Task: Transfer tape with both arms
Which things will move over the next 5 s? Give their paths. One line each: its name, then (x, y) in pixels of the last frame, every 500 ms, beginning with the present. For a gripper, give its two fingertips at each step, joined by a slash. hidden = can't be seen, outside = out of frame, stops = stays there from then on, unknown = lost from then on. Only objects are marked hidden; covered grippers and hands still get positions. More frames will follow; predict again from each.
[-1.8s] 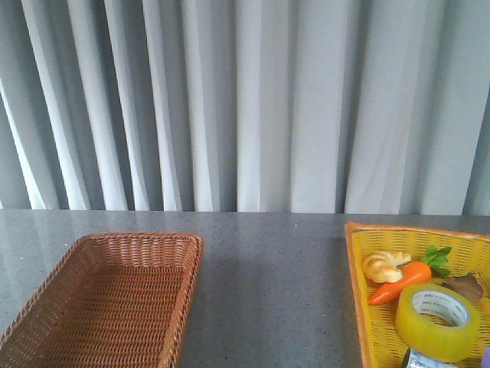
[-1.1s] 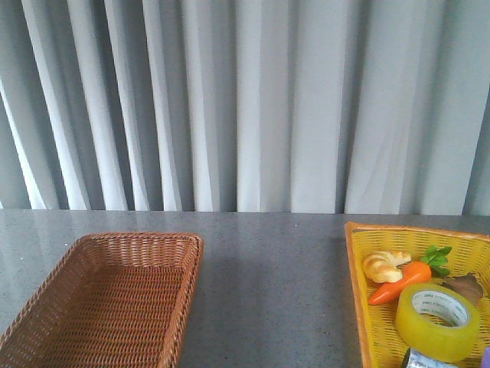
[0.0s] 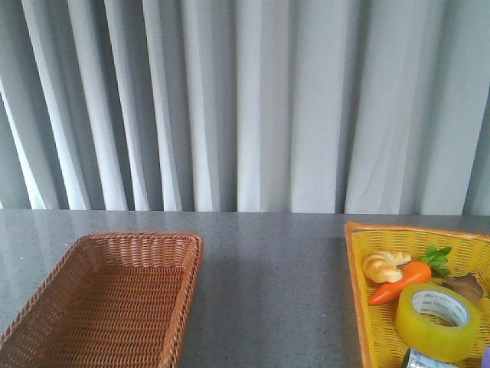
yellow tape roll: (438, 322) (438, 322) (438, 322) (438, 322) (438, 322) (438, 322) (438, 322) (439, 315) (344, 232) (286, 294) (262, 324)
robot's left gripper: outside outside outside outside/(12, 218) outside/(15, 212) outside/(30, 246) outside/(31, 247) outside/(31, 250) outside/(31, 253) stops
robot's right gripper: outside outside outside (473, 248)/outside (481, 239)/outside (465, 301)/outside (458, 317)/outside (470, 315)/(484, 316) (365, 217)/(376, 215) (292, 286)/(302, 282) (275, 310)/(294, 301)

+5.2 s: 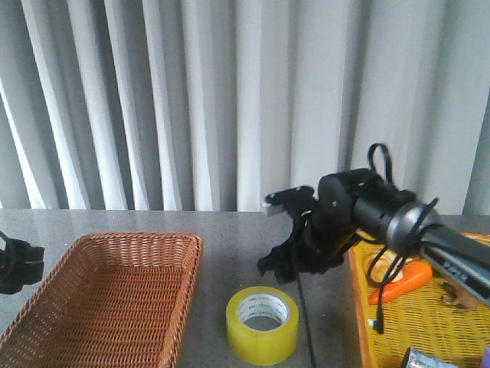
yellow tape roll: (262, 325) (262, 325) (262, 325) (262, 325) (262, 325) (261, 327) (262, 326) (223, 311) (165, 293) (120, 282) (123, 293)
robot's left gripper: outside/(30, 256) outside/(40, 256) (58, 194)/(97, 204) (197, 214)/(227, 226) (230, 285)/(257, 300) (233, 300)/(255, 310) (239, 304)/(248, 308) (226, 227)/(236, 231) (89, 189)/(100, 191) (94, 274)/(104, 276) (97, 293)/(112, 293)
robot's right gripper: (284, 276)/(309, 269) (449, 149)/(477, 149) outside outside stops

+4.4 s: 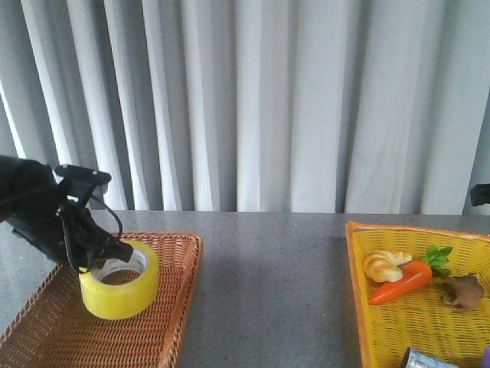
yellow tape roll: (119, 279) (122, 290) (125, 302) (127, 308) stops
robot's left gripper: (92, 256)/(102, 259) (99, 294)/(110, 294) (86, 266)/(122, 268) (78, 133)/(90, 132) (67, 107)/(67, 107) (67, 107)/(67, 107) outside outside outside outside outside

